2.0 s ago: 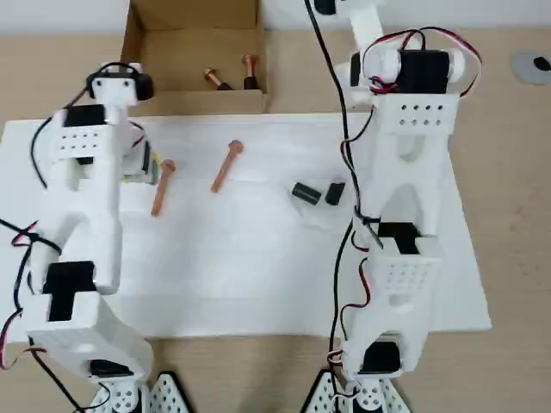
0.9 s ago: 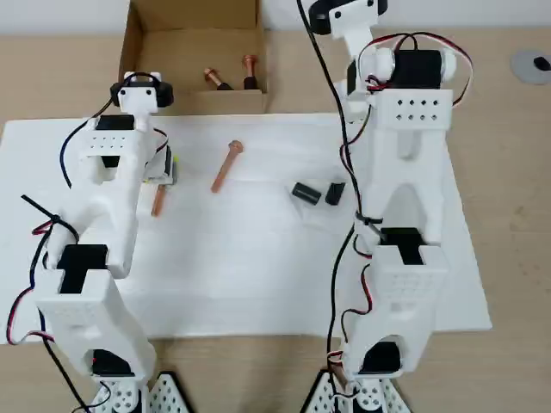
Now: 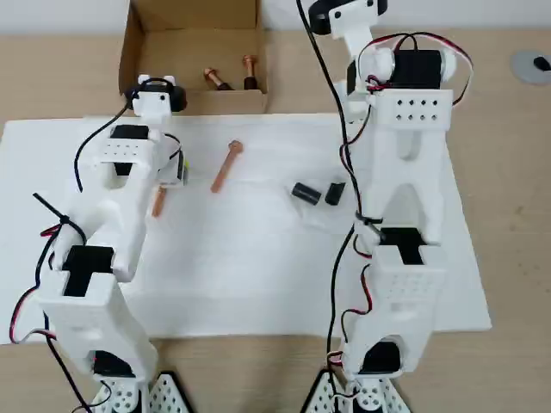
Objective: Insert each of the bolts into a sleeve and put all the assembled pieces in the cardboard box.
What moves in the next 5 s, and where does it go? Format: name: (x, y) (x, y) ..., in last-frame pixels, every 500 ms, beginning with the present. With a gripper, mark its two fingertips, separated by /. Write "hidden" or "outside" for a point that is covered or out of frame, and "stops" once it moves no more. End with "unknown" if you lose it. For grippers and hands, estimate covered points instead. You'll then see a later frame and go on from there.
copper bolt: (164, 188) (166, 189) (146, 168) (108, 185) (104, 197) (104, 198) (105, 199) (105, 200) (105, 200) (106, 204) (99, 195)
black sleeve: (336, 192) (336, 192) (336, 192) hidden (339, 193) (340, 195) (342, 196) stops
left gripper: (158, 175)/(186, 168) (162, 176)/(174, 176) (140, 155)/(152, 155) (97, 172)/(111, 170) (93, 185)/(107, 182) (93, 186)/(107, 183) (94, 187)/(108, 185) (95, 188)/(108, 186) (95, 188)/(108, 186) (96, 193)/(109, 190) (87, 183)/(101, 180)
right gripper: (358, 138)/(383, 139) (358, 138)/(383, 139) (349, 153)/(374, 145) (304, 198)/(325, 179) (303, 202)/(321, 179) (302, 201)/(317, 179) (302, 200)/(315, 180) (304, 198)/(314, 182) (306, 198)/(316, 182) (304, 196)/(314, 181) (292, 180)/(304, 166)

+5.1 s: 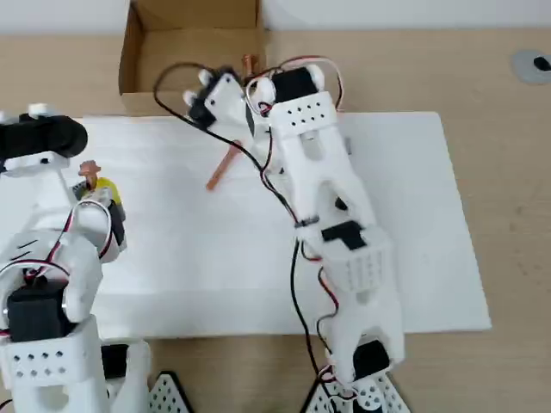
copper bolt: (97, 194) (84, 174) (53, 139) (95, 159) (104, 186) (125, 200) (149, 210) (166, 218) (171, 223) (178, 234) (185, 238)
black sleeve: hidden hidden hidden (242, 195) (201, 223) (190, 234) (186, 242) (185, 247) (190, 248) (195, 247) (197, 243)
left gripper: (85, 182)/(99, 178) (71, 161)/(85, 155) (33, 124)/(49, 114) (70, 148)/(89, 138) (78, 177)/(100, 166) (100, 190)/(123, 180) (126, 197)/(148, 190) (144, 203)/(166, 197) (148, 207)/(171, 201) (154, 220)/(179, 214) (158, 228)/(181, 226)
right gripper: (290, 176)/(302, 163) (266, 141)/(281, 128) (280, 142)/(297, 127) (231, 198)/(250, 186) (189, 228)/(204, 209) (179, 241)/(192, 219) (176, 249)/(188, 226) (176, 255)/(185, 231) (180, 257)/(188, 231) (186, 257)/(193, 230) (188, 252)/(194, 226)

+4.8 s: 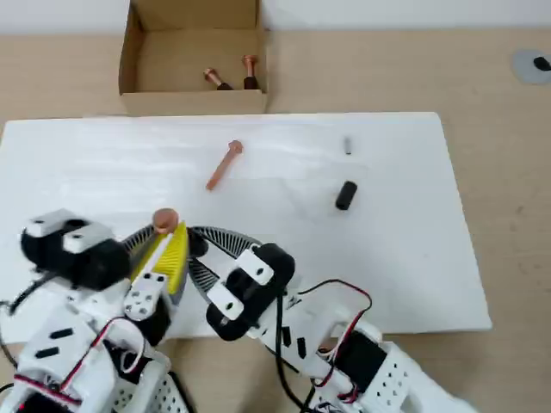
copper bolt: (182, 239) (191, 236) (211, 207) (232, 149) (230, 63) (229, 70) (229, 77) (229, 83) (230, 83) (230, 83) hidden
black sleeve: (195, 245) (199, 240) (214, 209) (234, 172) hidden hidden hidden (226, 82) (229, 83) hidden hidden
left gripper: (158, 226)/(182, 222) (159, 231)/(179, 232) (138, 225)/(160, 224) (112, 214)/(139, 209) (118, 210)/(143, 207) (121, 213)/(146, 211) (124, 216)/(149, 215) (132, 220)/(158, 222) (167, 211)/(191, 217) (200, 176)/(224, 180) (217, 151)/(241, 153)
right gripper: (188, 256)/(192, 228) (188, 246)/(198, 224) (201, 213)/(217, 194) (220, 154)/(240, 137) (222, 70)/(240, 61) (220, 75)/(240, 66) (218, 80)/(240, 71) (225, 83)/(249, 75) (295, 92)/(320, 88) (409, 108)/(435, 112) (462, 134)/(488, 143)

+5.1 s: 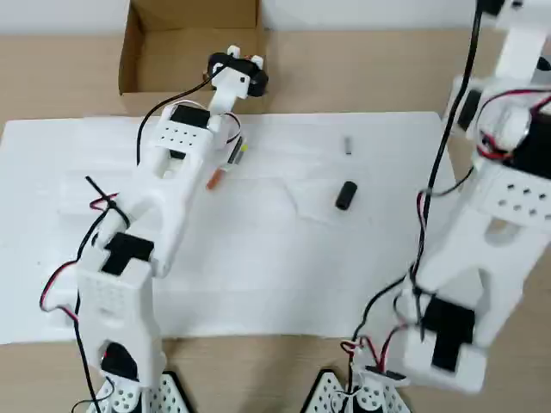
copper bolt: (225, 164) (225, 164) (222, 166) (200, 161) (178, 155) (161, 154) (158, 168) (156, 183) (155, 192) (153, 201) (153, 202)
left gripper: (220, 146)/(244, 148) (222, 150)/(247, 151) (223, 153)/(240, 157) (200, 146)/(216, 150) (177, 140)/(192, 143) (159, 138)/(172, 141) (155, 155)/(169, 158) (152, 172)/(167, 176) (150, 182)/(165, 185) (149, 189)/(164, 193) (147, 191)/(162, 194)
right gripper: (469, 140)/(495, 150) (461, 181)/(488, 189) (467, 200)/(497, 207) (421, 196)/(450, 199) (375, 192)/(403, 190) (339, 189)/(365, 184) (340, 190)/(366, 188) (341, 190)/(367, 193) (340, 189)/(365, 194) (339, 189)/(362, 194) (338, 195)/(358, 199)

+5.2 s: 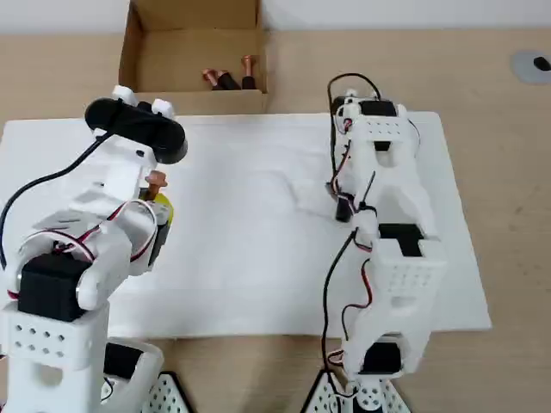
copper bolt: (152, 202) (152, 204) (139, 206) (126, 198) (146, 187) (177, 179) (190, 187) (197, 193) (202, 196) (210, 205) (216, 213)
black sleeve: (345, 207) (346, 185) (333, 164) (283, 196) (242, 219) (218, 226) (217, 228) (216, 230) (218, 231) (220, 233) (221, 235)
left gripper: (146, 191)/(161, 194) (146, 193)/(161, 197) (131, 197)/(146, 198) (112, 189)/(132, 186) (127, 178)/(149, 172) (156, 168)/(179, 161) (169, 172)/(192, 167) (177, 176)/(199, 172) (184, 179)/(206, 177) (193, 185)/(213, 184) (201, 193)/(224, 195)
right gripper: (337, 199)/(356, 202) (338, 177)/(355, 181) (324, 164)/(344, 158) (272, 200)/(291, 186) (230, 221)/(246, 203) (204, 226)/(219, 206) (203, 227)/(218, 206) (203, 230)/(217, 207) (206, 233)/(217, 208) (210, 237)/(219, 209) (212, 240)/(222, 211)

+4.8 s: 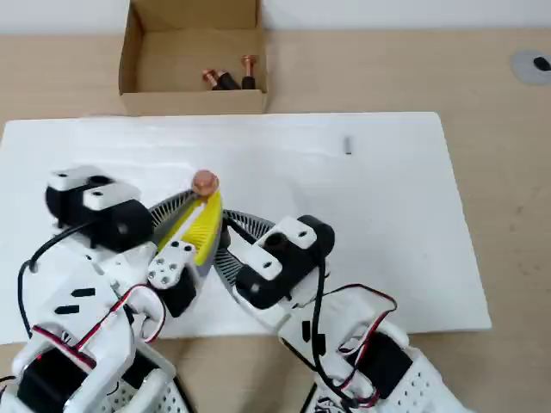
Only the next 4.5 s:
copper bolt: (214, 212) (218, 214) (208, 200) (208, 201) stops
left gripper: (197, 191)/(218, 190) (205, 195)/(232, 201) (190, 180)/(226, 188) (190, 180)/(226, 188) (213, 206)/(224, 210) (222, 213)/(230, 217) (231, 219)/(237, 223) (205, 200)/(221, 208) (141, 197)/(172, 204) (177, 176)/(214, 181)
right gripper: (212, 239)/(221, 211) (212, 240)/(222, 211) (212, 240)/(223, 212) (213, 234)/(226, 207) (212, 232)/(223, 206) (211, 232)/(223, 206) (211, 231)/(223, 206) stops

